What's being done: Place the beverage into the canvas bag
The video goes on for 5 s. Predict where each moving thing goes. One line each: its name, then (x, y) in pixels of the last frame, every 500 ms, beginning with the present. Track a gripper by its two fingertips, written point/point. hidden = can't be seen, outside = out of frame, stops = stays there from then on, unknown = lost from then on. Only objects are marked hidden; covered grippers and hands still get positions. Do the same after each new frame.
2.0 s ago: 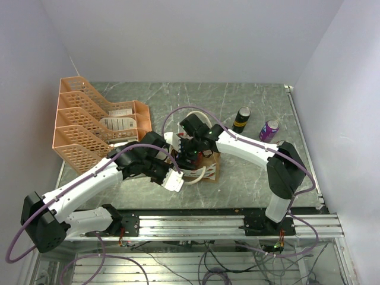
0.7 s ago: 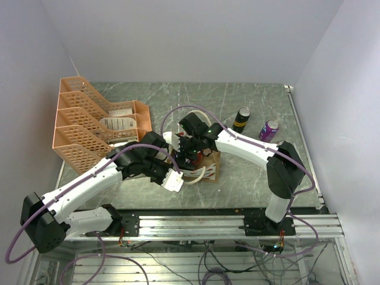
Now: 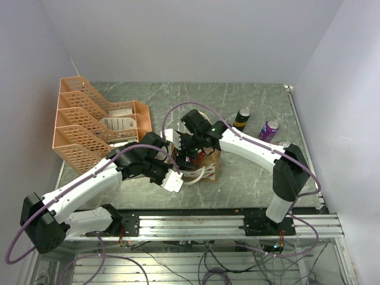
black and yellow can: (241, 120) (241, 120) hidden (241, 120) (241, 120) (241, 120) (241, 120) (238, 123) (223, 125) (201, 147) (199, 152)
robot's right gripper: (179, 169)/(179, 151) (179, 166)/(178, 146) (194, 146)/(198, 125) (239, 118)/(256, 105) (242, 115)/(260, 109) (238, 115)/(252, 110) (239, 114)/(248, 111) (242, 110)/(252, 106) (223, 124)/(229, 113) (198, 149)/(199, 136) (197, 155)/(198, 142)

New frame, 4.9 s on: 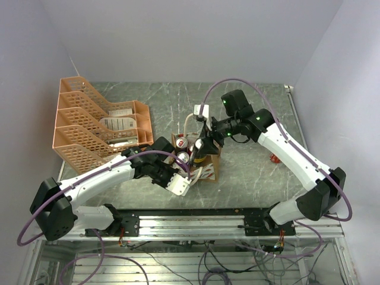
black and yellow can: (199, 151) (198, 158) stops
robot's right gripper: (198, 152)/(199, 140) (194, 162)/(194, 150) (192, 166)/(193, 154) (191, 166)/(191, 154) (192, 167)/(192, 155) (194, 165)/(194, 154) (192, 166)/(192, 154) (195, 166)/(194, 154) (195, 168)/(195, 152) (196, 167)/(197, 150) (198, 164)/(199, 153)

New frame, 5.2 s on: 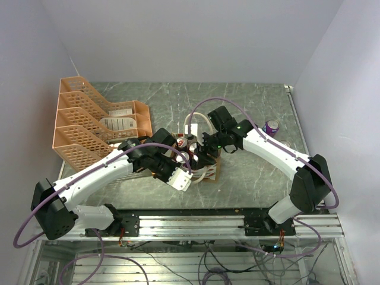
robot's right gripper: (197, 164)/(198, 153) (195, 164)/(195, 153) (194, 164)/(194, 153) (195, 169)/(195, 152) (196, 170)/(196, 152) (195, 162)/(196, 143) (222, 140)/(231, 121) (261, 126)/(280, 118) (265, 129)/(284, 125) (264, 128)/(281, 125) (264, 127)/(276, 125)

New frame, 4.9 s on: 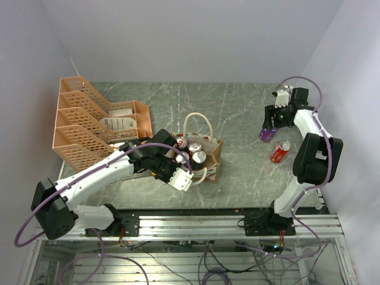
purple soda can: (268, 131) (266, 124) (238, 126) (216, 136) (210, 138) (208, 138) (209, 140) (210, 144) (210, 147) (210, 149) (210, 151)
robot's right gripper: (264, 127)/(276, 125) (263, 122)/(275, 119) (233, 125)/(242, 113) (217, 139)/(221, 125) (209, 141)/(213, 127) (207, 140)/(212, 126) (208, 141)/(213, 128) (207, 145)/(211, 132) (207, 148)/(210, 135) (207, 150)/(210, 137) (207, 152)/(210, 139)

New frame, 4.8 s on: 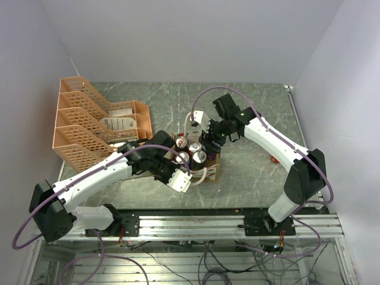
red cola can: (280, 151) (280, 151) (280, 151) (280, 151) (280, 151) (280, 151) (280, 151) (280, 151) (280, 151) (276, 144) (250, 135)
robot's right gripper: (207, 151)/(210, 138) (208, 154)/(209, 141) (207, 155)/(209, 143) (207, 157)/(209, 141) (207, 154)/(210, 138) (214, 146)/(220, 128) (259, 134)/(280, 125) (276, 145)/(296, 142) (274, 150)/(289, 149) (274, 150)/(286, 148) (248, 133)/(256, 123)

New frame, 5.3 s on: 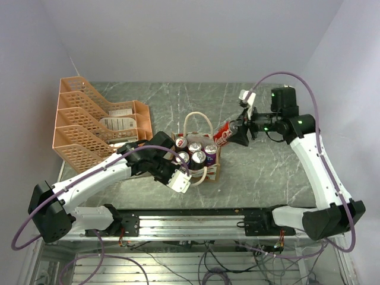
red cola can: (226, 133) (212, 140) (214, 142) (215, 145) (214, 150) (215, 152) (213, 155) (210, 157) (208, 161) stops
robot's right gripper: (227, 138)/(232, 125) (215, 143)/(218, 130) (217, 146)/(220, 132) (219, 150)/(222, 137) (218, 153)/(220, 140) (218, 155)/(219, 143) (216, 158)/(217, 146) (213, 163)/(215, 150) (211, 168)/(213, 155) (211, 169)/(213, 157) (211, 171)/(213, 156)

